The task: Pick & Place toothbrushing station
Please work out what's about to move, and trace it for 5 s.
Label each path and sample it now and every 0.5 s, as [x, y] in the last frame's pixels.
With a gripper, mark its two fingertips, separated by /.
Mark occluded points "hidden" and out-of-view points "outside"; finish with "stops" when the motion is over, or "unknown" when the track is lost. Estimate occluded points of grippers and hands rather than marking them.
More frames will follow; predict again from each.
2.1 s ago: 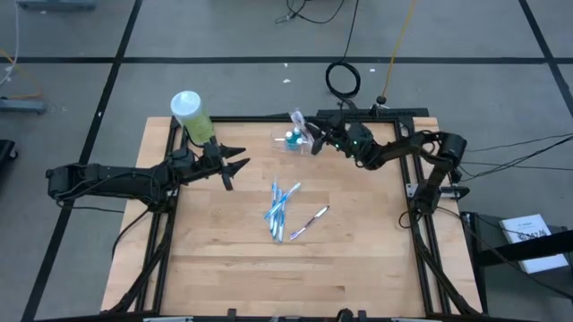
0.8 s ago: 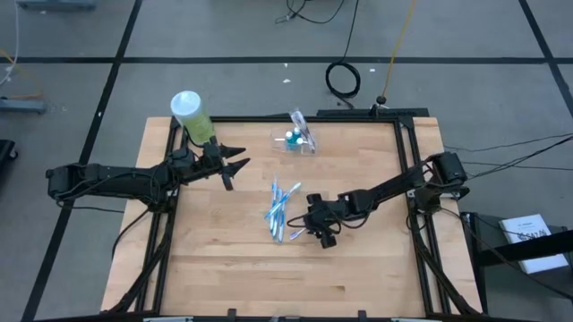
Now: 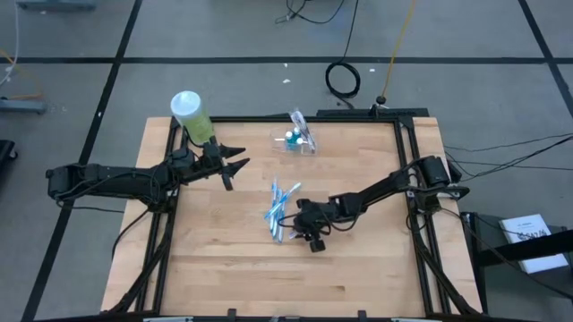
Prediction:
purple toothbrush: [310, 223] [308, 222] [304, 200] [299, 140] [303, 126] [303, 122] [300, 125] [298, 129] [296, 134] [299, 137] [301, 140]
robot's right gripper: [298, 237]/[295, 230] [296, 232]/[296, 232] [290, 209]/[290, 208] [293, 139]/[293, 138] [301, 109]/[301, 108] [301, 110]/[302, 110] [296, 117]/[298, 116] [293, 127]/[297, 122] [293, 134]/[297, 129] [297, 132]/[298, 131] [298, 129]/[298, 128]

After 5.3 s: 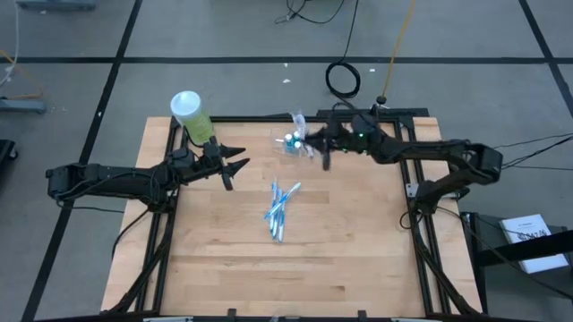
purple toothbrush: [303, 142] [316, 169] [329, 195] [334, 200] [329, 173] [324, 150] [324, 142] [320, 136] [315, 132] [310, 137] [309, 137]
robot's right gripper: [301, 138]/[301, 137] [330, 194]/[329, 193] [327, 210]/[327, 209] [343, 197]/[342, 197] [327, 173]/[327, 173] [325, 143]/[325, 143] [325, 133]/[325, 133] [318, 123]/[318, 123] [314, 122]/[314, 122] [309, 129]/[309, 129] [308, 132]/[309, 132]

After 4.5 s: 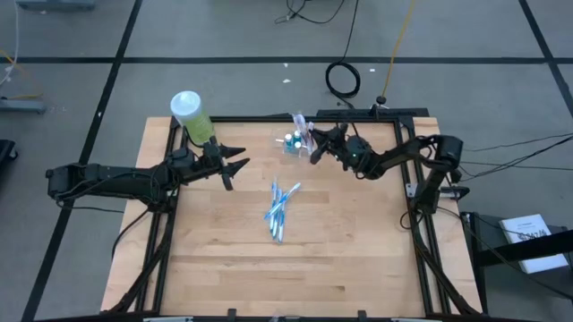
robot's left gripper: [246, 149]/[250, 159] [246, 149]/[250, 159] [246, 149]/[250, 159] [246, 149]/[250, 159] [246, 147]/[249, 157] [258, 165]/[260, 173] [283, 187]/[287, 196] [288, 183]/[293, 192] [291, 187]/[296, 195] [290, 187]/[295, 196] [290, 191]/[293, 196]
robot's right gripper: [309, 129]/[309, 129] [308, 132]/[309, 132] [306, 132]/[311, 128] [304, 168]/[304, 159] [332, 177]/[330, 168] [348, 179]/[347, 171] [350, 178]/[348, 169] stops

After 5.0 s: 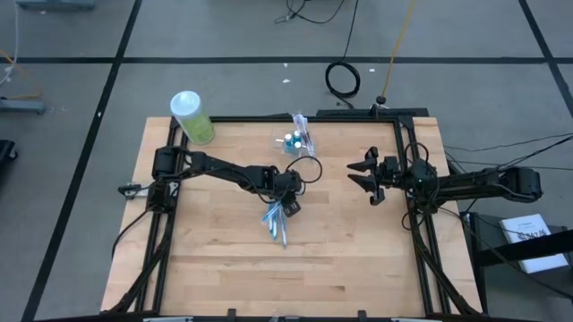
blue wrapped toothbrush: [280, 203] [278, 189] [272, 142] [270, 129] [269, 119] [273, 120] [278, 121] [282, 123] [284, 127] stops
robot's left gripper: [290, 191]/[293, 196] [296, 186]/[297, 187] [278, 133]/[278, 134] [260, 112]/[260, 113] [276, 107]/[276, 108] [286, 106]/[287, 107] [285, 107]/[286, 109] [285, 107]/[287, 110] [285, 106]/[288, 111] [282, 99]/[288, 108] [277, 136]/[282, 147]

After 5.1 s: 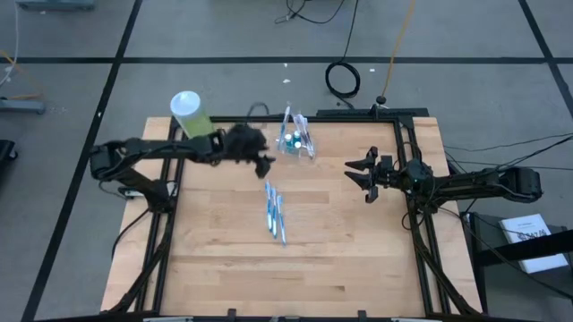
blue wrapped toothbrush: [269, 205] [269, 205] [256, 208] [256, 208] [256, 208] [256, 207] [255, 204] [257, 185] [257, 184] [253, 198] [238, 224]
robot's left gripper: [269, 148]/[275, 158] [266, 188]/[274, 198] [267, 214]/[275, 223] [252, 203]/[260, 213] [255, 193]/[264, 202] [255, 193]/[264, 201] [259, 198]/[259, 199] [263, 175]/[263, 175] [260, 174]/[260, 174] [258, 202]/[258, 203] [244, 232]/[244, 233]

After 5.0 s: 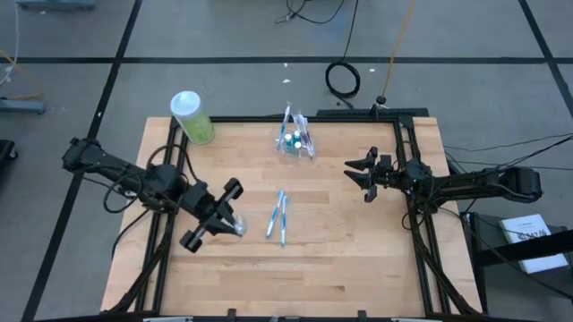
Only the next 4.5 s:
blue wrapped toothbrush: [238, 224] [249, 216] [259, 192] [263, 168] [271, 153] [262, 117] [278, 114] [281, 122] [281, 127] [281, 128]
robot's left gripper: [244, 232]/[244, 233] [247, 232]/[246, 233] [266, 183]/[266, 184] [263, 167]/[263, 167] [276, 152]/[276, 153] [262, 115]/[263, 115] [280, 110]/[281, 111] [283, 118]/[283, 118] [283, 120]/[283, 120] [282, 125]/[283, 125]

